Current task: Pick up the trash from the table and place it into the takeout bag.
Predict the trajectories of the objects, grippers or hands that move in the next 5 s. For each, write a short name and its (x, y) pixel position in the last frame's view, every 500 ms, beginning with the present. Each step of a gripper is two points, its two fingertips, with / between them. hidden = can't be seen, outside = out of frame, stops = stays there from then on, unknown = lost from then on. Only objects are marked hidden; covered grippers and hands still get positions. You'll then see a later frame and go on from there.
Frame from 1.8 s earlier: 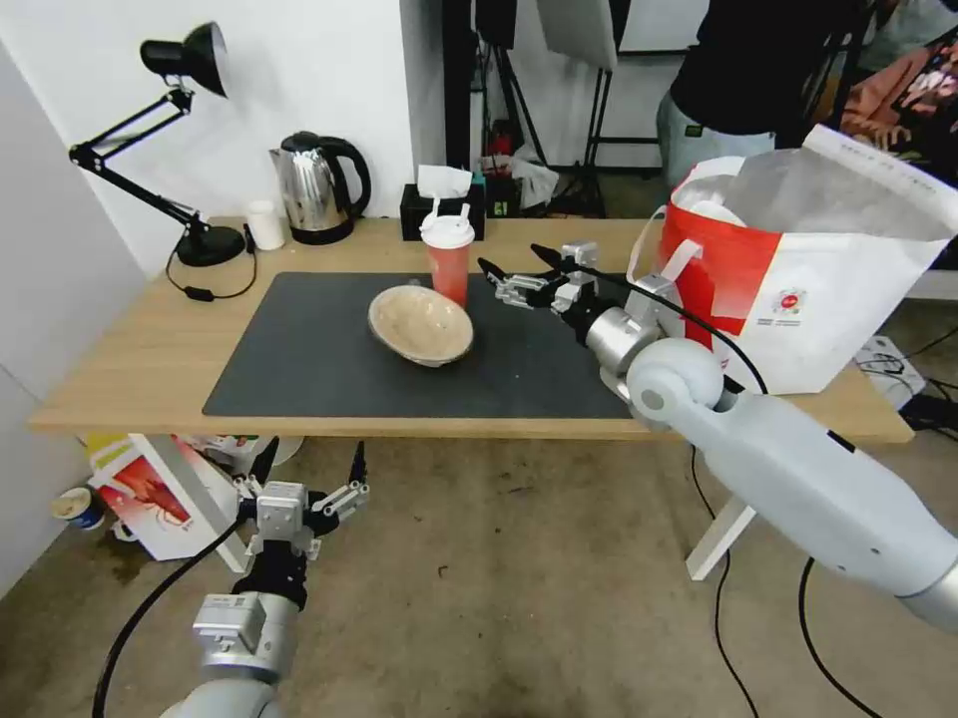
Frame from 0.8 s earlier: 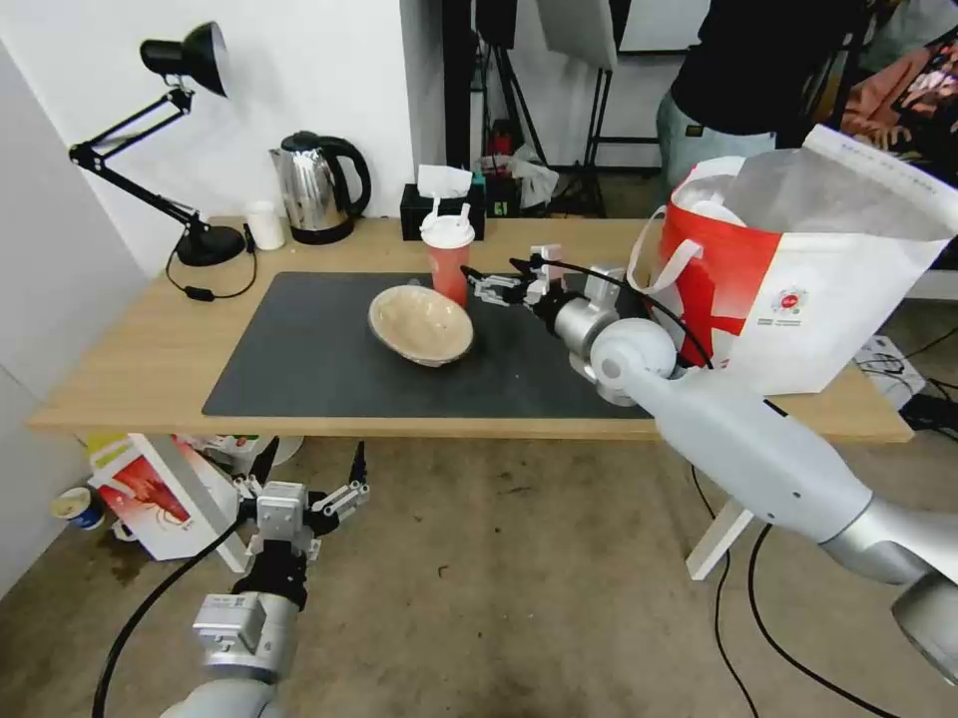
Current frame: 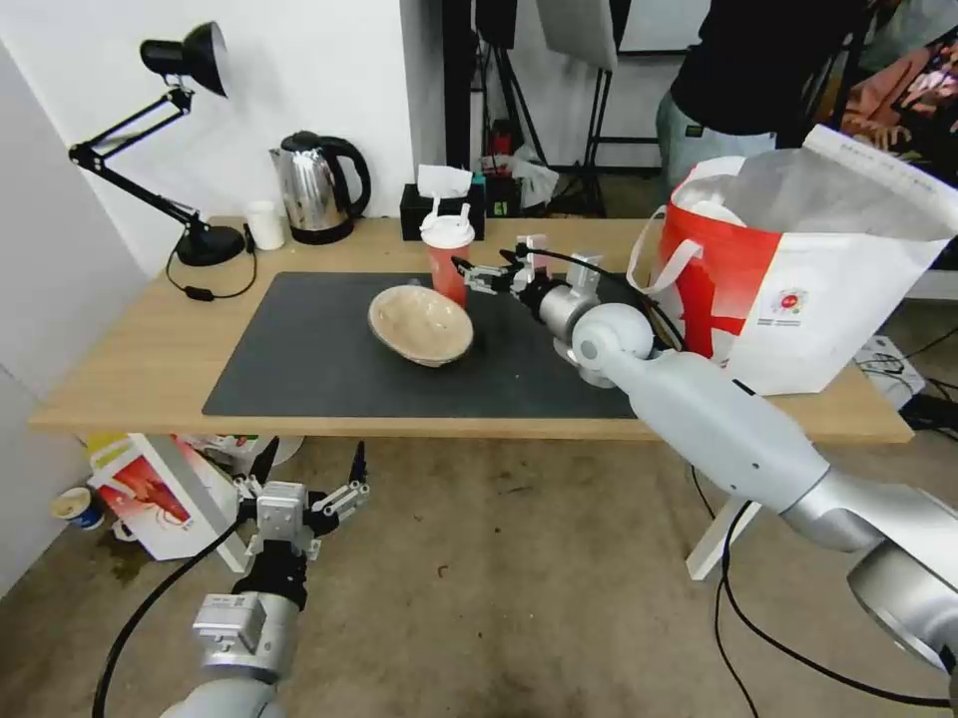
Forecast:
robot's right gripper: (500, 253)/(453, 259) (494, 255)/(448, 261) (491, 252)/(446, 259) (482, 256)/(436, 263) (474, 255)/(429, 263) (469, 255)/(425, 264) (467, 262)/(424, 271) (470, 260)/(427, 268) (465, 262)/(422, 270) (453, 266)/(432, 270) (451, 267)/(444, 268)

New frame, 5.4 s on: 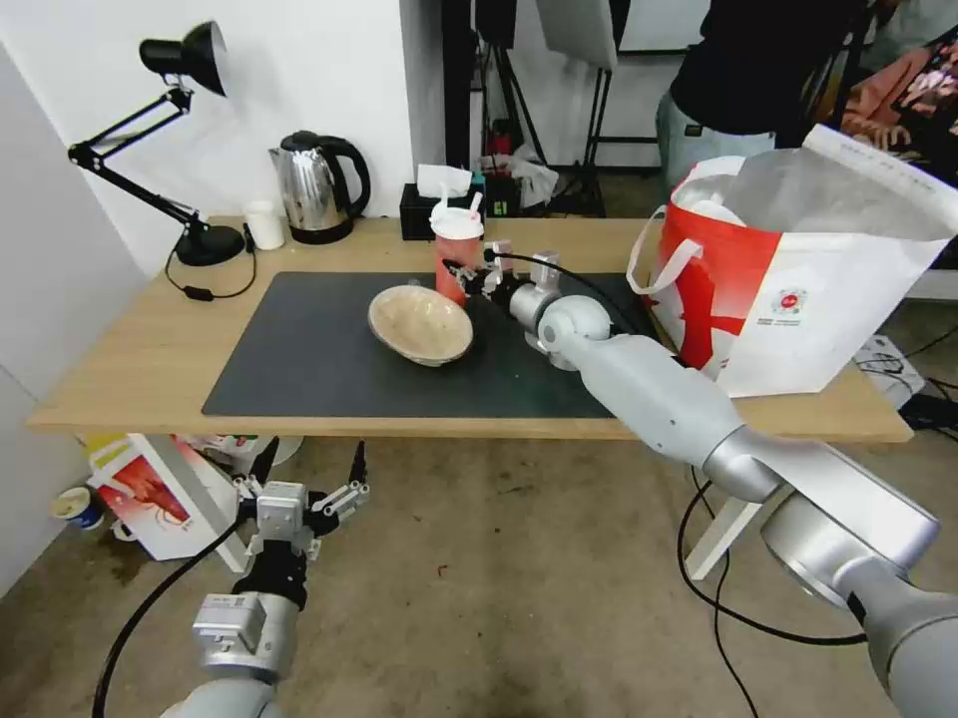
red drink cup with white lid: (457, 254) (500, 183) (558, 115) (633, 76) (698, 81) (765, 97) (824, 105) (828, 132) (806, 159) (790, 178) (781, 194)
robot's right gripper: (448, 261)/(446, 262) (472, 185)/(469, 185) (546, 122)/(544, 122) (616, 86)/(613, 86) (678, 96)/(674, 96) (744, 107)/(740, 107) (819, 104)/(816, 104) (808, 147)/(804, 147) (792, 169)/(788, 169) (791, 175)/(778, 176) (804, 174)/(753, 176)

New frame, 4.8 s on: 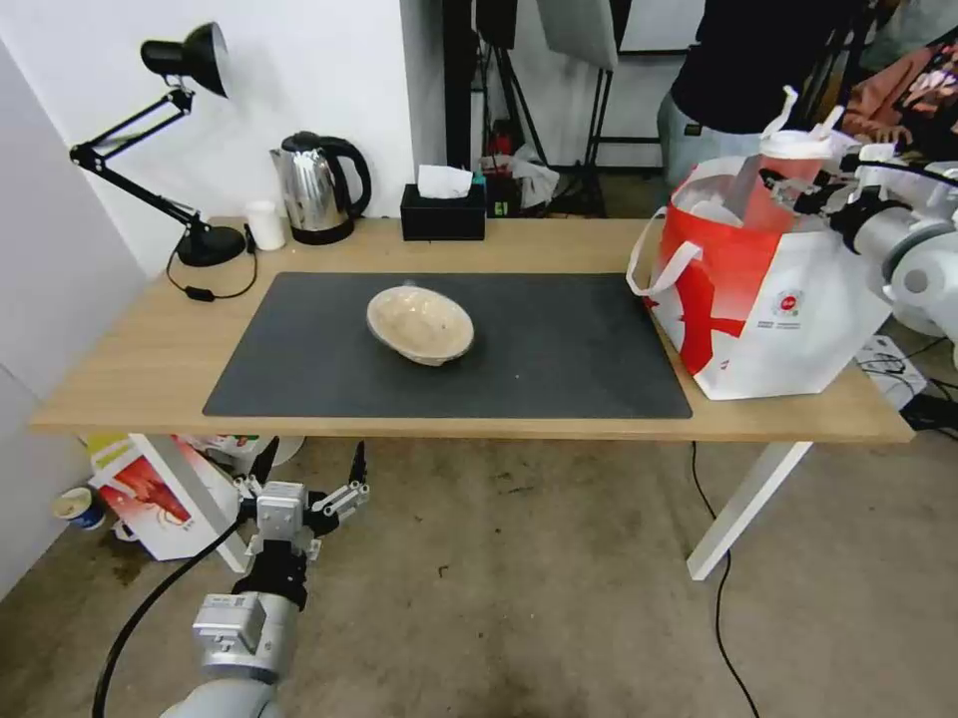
red drink cup with white lid: (780, 190) (783, 200) (785, 209) (787, 218) (789, 219) (794, 210) (796, 198) (787, 223) (777, 238) stops
robot's right gripper: (798, 170)/(763, 171) (823, 178)/(757, 182) (842, 173)/(772, 180) (863, 178)/(787, 191) (861, 190)/(784, 205) (874, 184)/(795, 189) (878, 186)/(801, 174) (873, 194)/(797, 180) (862, 194)/(787, 181) (845, 155)/(775, 141) (838, 21)/(767, 11)

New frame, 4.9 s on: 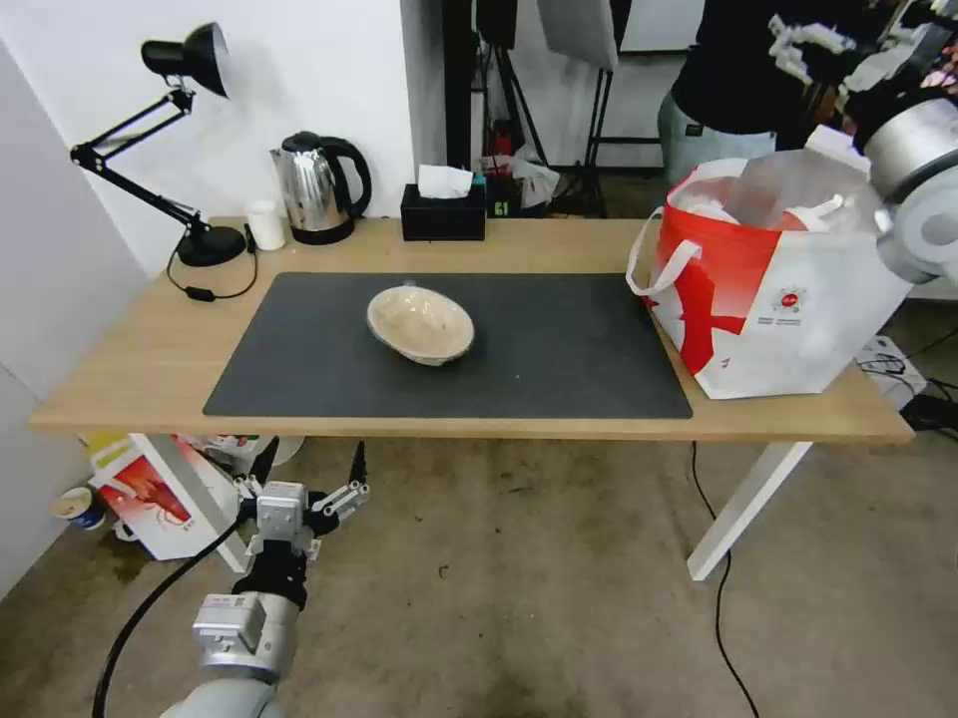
robot's right gripper: (838, 33)/(767, 22) outside (801, 85)/(707, 93) (776, 250)/(681, 260) (755, 327)/(660, 336) (761, 375)/(665, 374) (751, 400)/(658, 397) (759, 415)/(665, 408) (748, 434)/(657, 428) (743, 449)/(653, 443) (736, 459)/(649, 453)

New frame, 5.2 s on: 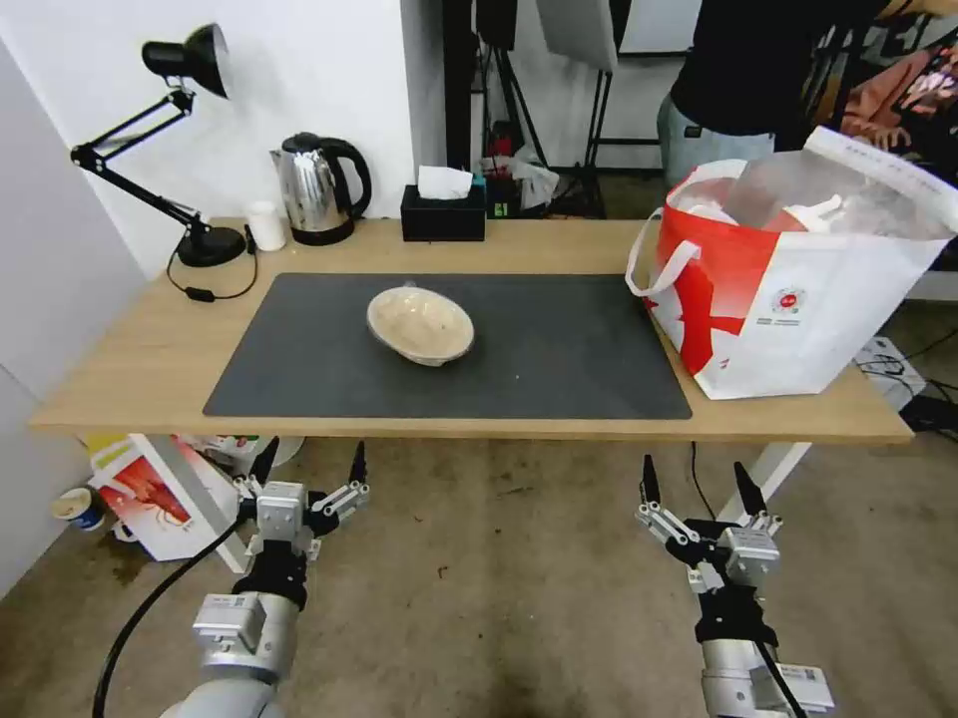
robot's left gripper: (280, 441)/(361, 445) (280, 441)/(361, 445) (280, 441)/(361, 445) (280, 441)/(361, 445) (280, 441)/(361, 445) (280, 441)/(361, 445) (280, 441)/(361, 445) (280, 441)/(361, 445) (275, 432)/(355, 430) (265, 396)/(336, 373) (279, 386)/(336, 351)

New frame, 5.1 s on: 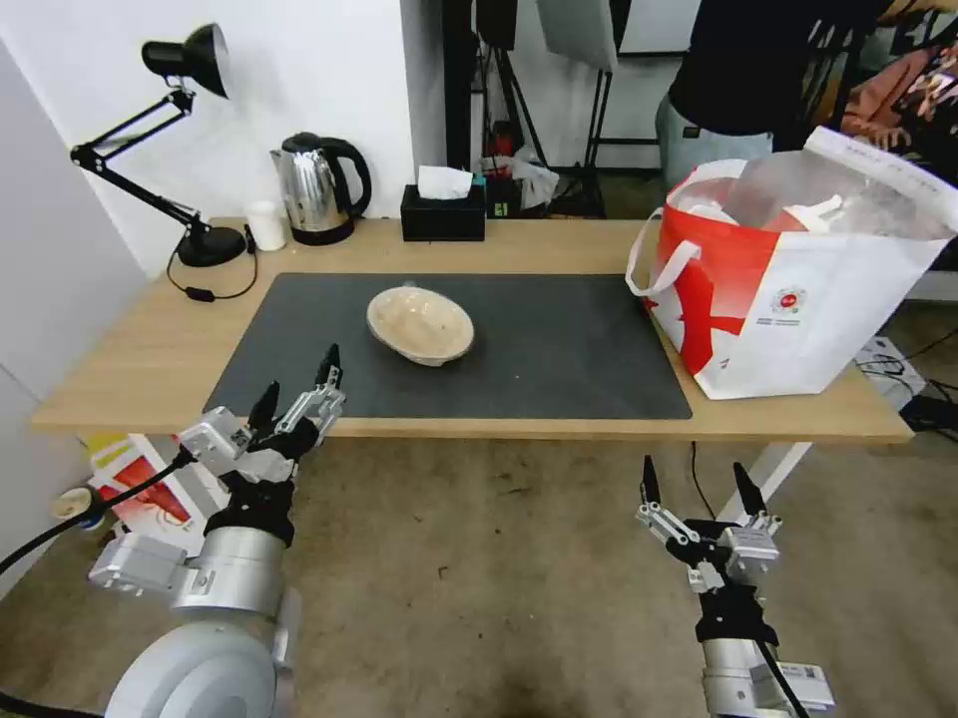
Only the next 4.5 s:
robot's left gripper: (280, 385)/(336, 350) (303, 354)/(345, 316) (334, 329)/(358, 282) (351, 316)/(367, 263) (383, 322)/(398, 263) (394, 327)/(414, 269) (360, 370)/(396, 325) (357, 364)/(393, 319) (370, 354)/(401, 307) (377, 352)/(408, 305)

